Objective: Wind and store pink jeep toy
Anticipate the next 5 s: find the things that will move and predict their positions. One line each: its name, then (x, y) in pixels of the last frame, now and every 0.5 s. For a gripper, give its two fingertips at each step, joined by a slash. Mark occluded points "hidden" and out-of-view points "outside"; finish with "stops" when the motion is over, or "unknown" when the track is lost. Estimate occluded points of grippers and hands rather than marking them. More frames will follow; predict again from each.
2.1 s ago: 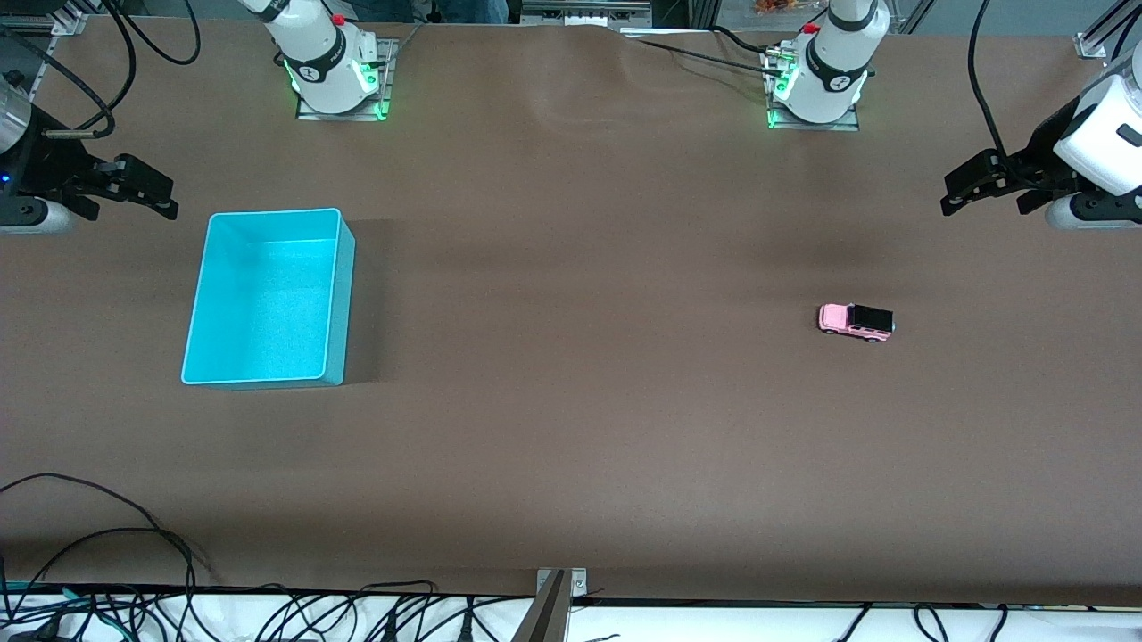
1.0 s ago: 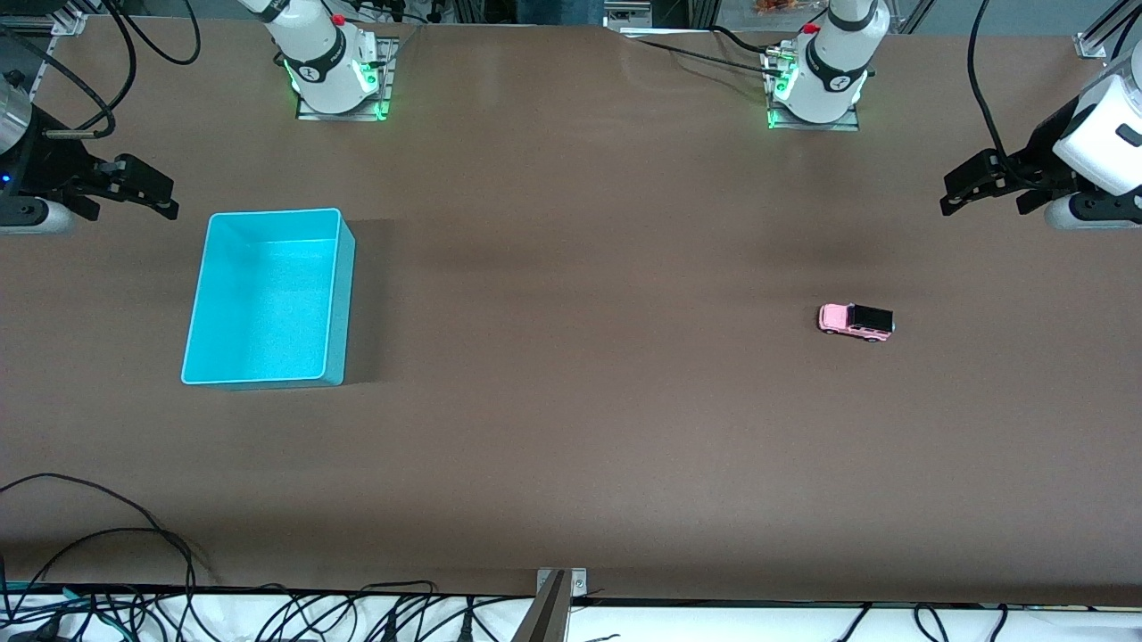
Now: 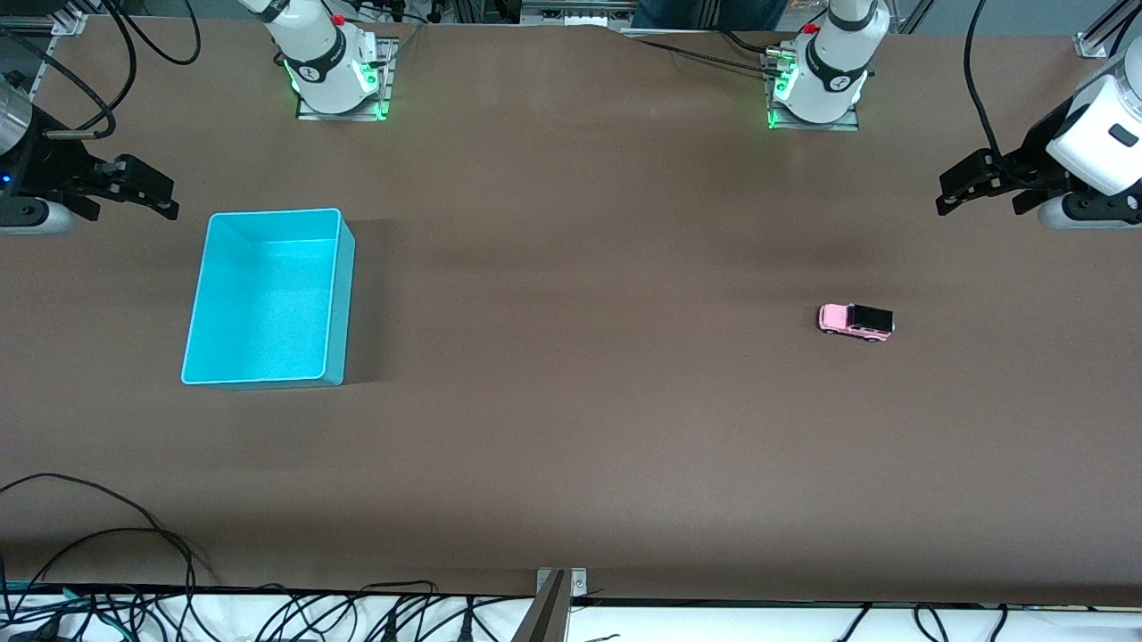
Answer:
robot's left gripper: (942, 207)/(1012, 206) (944, 209)/(1014, 208) (947, 209)/(1017, 208) (930, 212)/(1000, 215) (927, 218)/(989, 250) (911, 258)/(950, 303) (906, 287)/(925, 336) (877, 290)/(883, 336) (868, 300)/(868, 343) (866, 311)/(868, 335) (863, 310)/(867, 333)

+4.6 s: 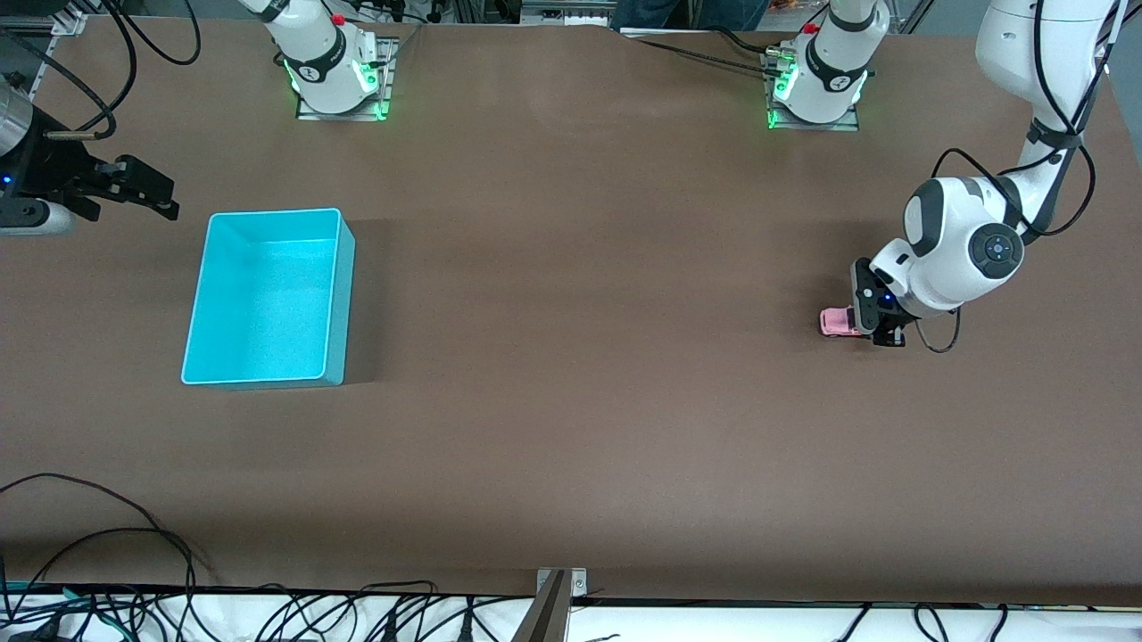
pink toy jeep: (858, 323) (858, 324) (857, 324) (881, 325) (921, 326) (954, 326) (983, 326) (977, 326) (963, 326) (907, 325) (808, 321)
robot's left gripper: (866, 311)/(868, 334) (862, 310)/(866, 333) (864, 311)/(867, 334) (870, 311)/(873, 335) (923, 314)/(927, 337) (979, 315)/(984, 339) (992, 315)/(998, 338) (988, 316)/(993, 340) (997, 306)/(1003, 352) (1011, 297)/(1021, 345) (1012, 287)/(1026, 339)

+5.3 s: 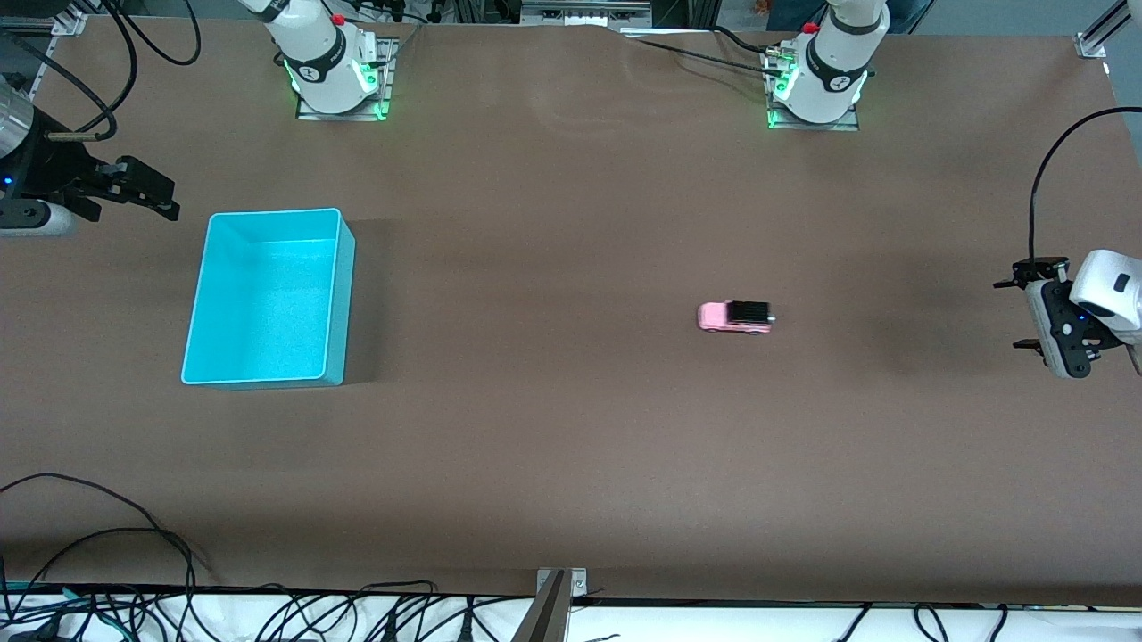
pink toy jeep: (735, 317) (618, 310) (501, 302) (384, 294) stops
robot's left gripper: (1001, 286)/(1019, 341) (963, 297)/(995, 348) (962, 303)/(1011, 347) (947, 301)/(1004, 338) (926, 275)/(992, 297) (917, 239)/(986, 256) (944, 230)/(1012, 243) (934, 229)/(1003, 244) (953, 229)/(1025, 243) (981, 231)/(1055, 242) (986, 231)/(1061, 243)
robot's right gripper: (100, 214)/(172, 213) (100, 214)/(172, 213) (100, 214)/(172, 213) (100, 214)/(172, 213) (124, 216)/(193, 214) (205, 253)/(264, 219) (278, 295)/(304, 241) (343, 306)/(356, 256) (377, 303)/(387, 258) (389, 313)/(396, 275) (391, 313)/(395, 287)

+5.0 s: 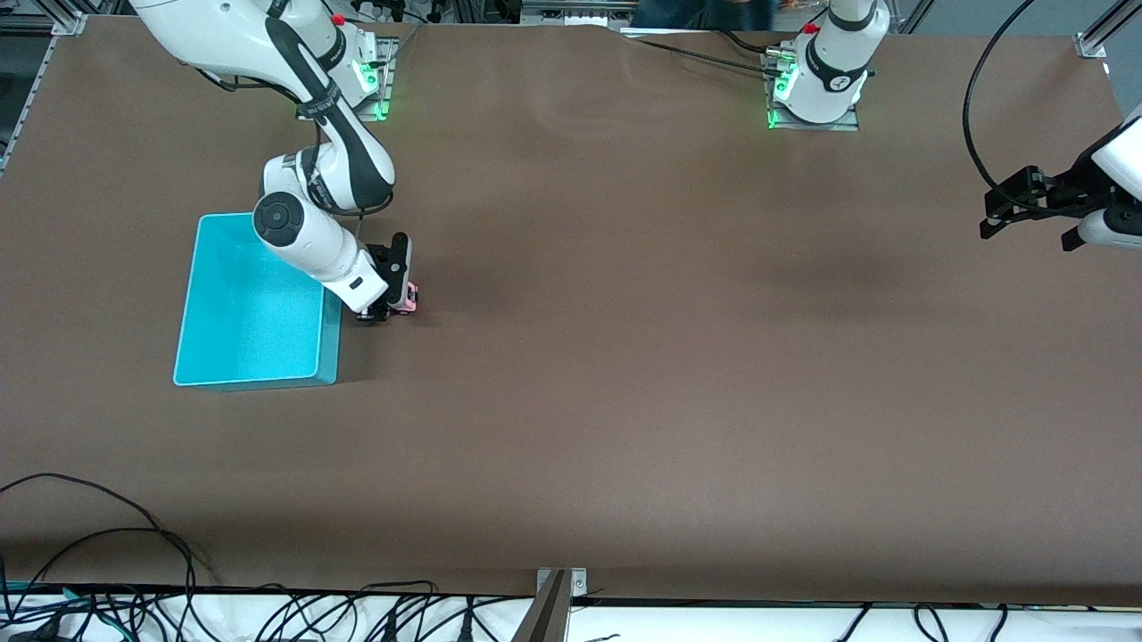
pink toy jeep: (384, 298) (357, 293) (272, 270) (245, 259) (278, 255) (285, 260) stops
robot's right gripper: (391, 313)/(395, 287) (371, 312)/(373, 283) (274, 288)/(275, 255) (255, 275)/(251, 245) (288, 270)/(286, 244) (289, 272)/(287, 237) (272, 300)/(272, 253) (208, 320)/(233, 269) (158, 300)/(213, 270) (93, 283)/(159, 260) (59, 249)/(134, 243)

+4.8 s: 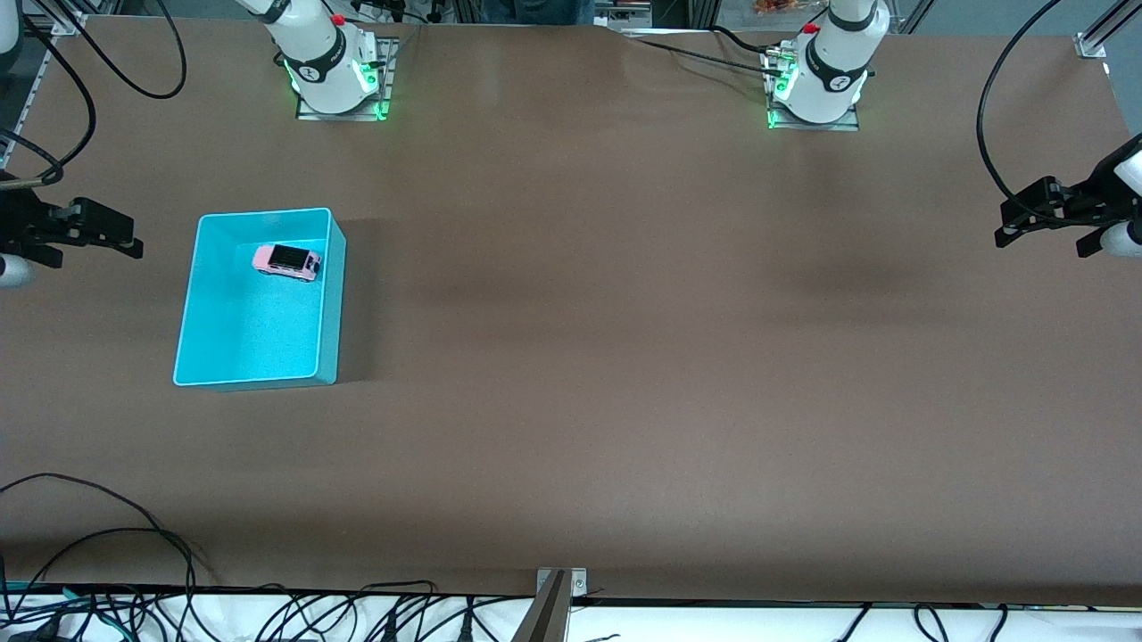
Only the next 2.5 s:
robot's right gripper: (63, 260)/(137, 251) (59, 225)/(133, 221) (73, 200)/(147, 199) (77, 215)/(150, 215) (77, 215)/(150, 215) unknown

